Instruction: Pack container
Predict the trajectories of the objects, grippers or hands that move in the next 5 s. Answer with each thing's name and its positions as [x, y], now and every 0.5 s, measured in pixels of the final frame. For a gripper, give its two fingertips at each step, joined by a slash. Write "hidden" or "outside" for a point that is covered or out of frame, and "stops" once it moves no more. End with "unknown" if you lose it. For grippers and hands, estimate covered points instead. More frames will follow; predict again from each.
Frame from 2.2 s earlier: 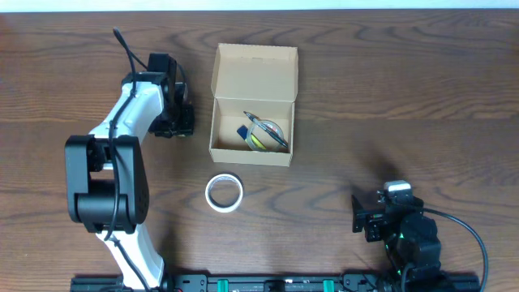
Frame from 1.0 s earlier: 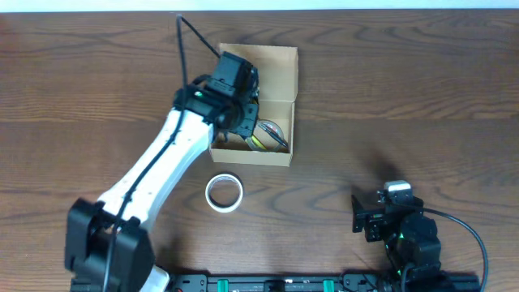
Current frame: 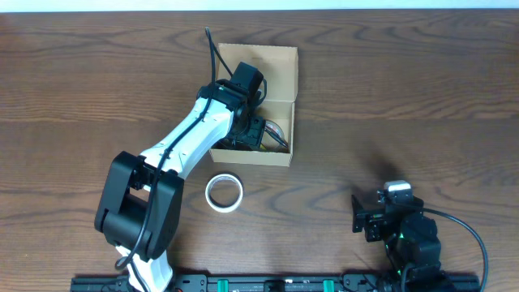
white tape roll: [224, 192] [224, 192] [224, 192] [224, 192] [224, 192] [224, 192] [224, 192] [224, 194] [225, 195] [227, 173] [232, 134]
robot's left gripper: [235, 134]/[258, 140] [237, 121]/[264, 128] [213, 131]/[247, 138] [212, 151]/[252, 155] [203, 194]/[236, 186] [207, 206]/[233, 186] [209, 215]/[228, 196] [218, 212]/[223, 207] [216, 211]/[216, 210] [212, 181]/[213, 181] [212, 134]/[213, 134]

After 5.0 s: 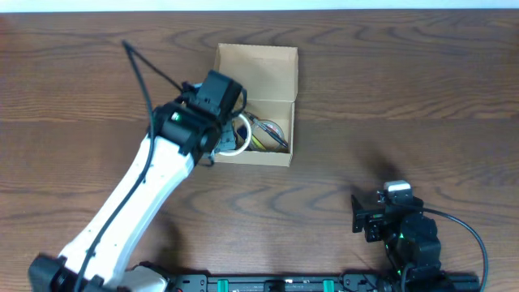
white tape roll: [231, 135] [243, 130] [250, 132] [253, 126] [257, 116] [259, 109] [259, 117] [255, 125] stops
robot's left gripper: [212, 136]/[213, 136] [227, 132]/[228, 132] [234, 132]/[234, 132] [236, 128]/[236, 128] [241, 113]/[241, 114] [243, 109]/[244, 109] [240, 113]/[247, 114] [233, 109]/[254, 113] [205, 76]/[249, 83] [203, 71]/[249, 79] [217, 79]/[261, 89]

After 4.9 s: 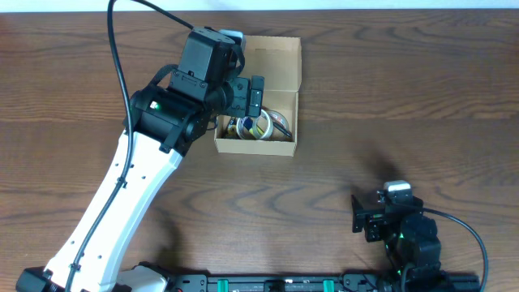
cardboard box with hinged lid: [258, 96] [258, 96] [258, 96] [258, 96] [258, 96] [258, 96] [258, 96] [260, 93] [262, 90] [262, 97] [261, 110]
robot's left gripper: [217, 79]/[261, 88] [218, 80]/[262, 89] [185, 70]/[229, 68] [175, 44]/[176, 44] [185, 64]/[185, 64] [203, 74]/[204, 73] [223, 70]/[223, 70] [227, 69]/[227, 69] [230, 61]/[230, 61] [231, 70]/[231, 70] [229, 71]/[229, 71]
robot's right gripper: [354, 197]/[395, 191] [353, 182]/[395, 174] [357, 106]/[408, 96] [363, 63]/[363, 63] [363, 73]/[363, 73] [331, 73]/[331, 73] [304, 71]/[304, 71] [295, 61]/[295, 61] [295, 56]/[295, 56] [297, 55]/[297, 55] [300, 60]/[300, 60]

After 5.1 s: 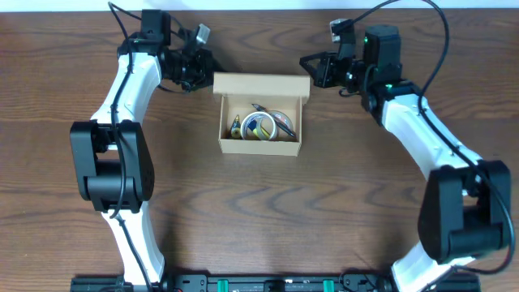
robot's left gripper: [228, 75]/[228, 75] [211, 76]/[212, 76] [188, 69]/[189, 69] [183, 69]/[184, 69] [183, 69]/[184, 69] [183, 68]/[184, 68] [150, 70]/[184, 64] [125, 92]/[166, 87] [100, 126]/[143, 117] [93, 146]/[144, 142] [102, 146]/[152, 144]
robot's right gripper: [301, 60]/[301, 60] [276, 85]/[276, 85] [257, 119]/[257, 119] [264, 124]/[264, 124] [265, 124]/[265, 124] [262, 118]/[262, 118] [251, 102]/[272, 90] [316, 99]/[354, 79] [373, 136]/[413, 119] [373, 150]/[415, 131] [373, 150]/[415, 131]

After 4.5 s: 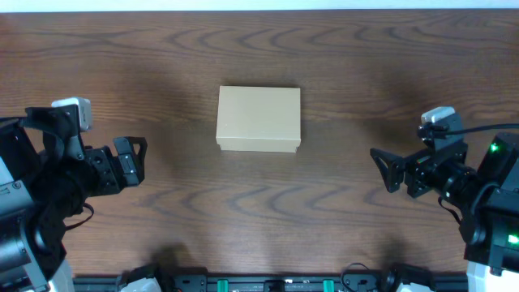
robot's left gripper: [93, 146]/[144, 142] [102, 146]/[152, 144] [108, 172]/[164, 182] [127, 192]/[175, 200] [132, 199]/[176, 206] [135, 204]/[177, 210] [135, 210]/[177, 215] stops
robot's right gripper: [373, 150]/[415, 131] [373, 150]/[415, 131] [373, 150]/[415, 131] [373, 150]/[415, 131] [373, 150]/[415, 131] [373, 150]/[415, 131] [373, 150]/[415, 131] [373, 150]/[415, 131] [376, 160]/[422, 141] [367, 197]/[412, 181] [364, 199]/[408, 189]

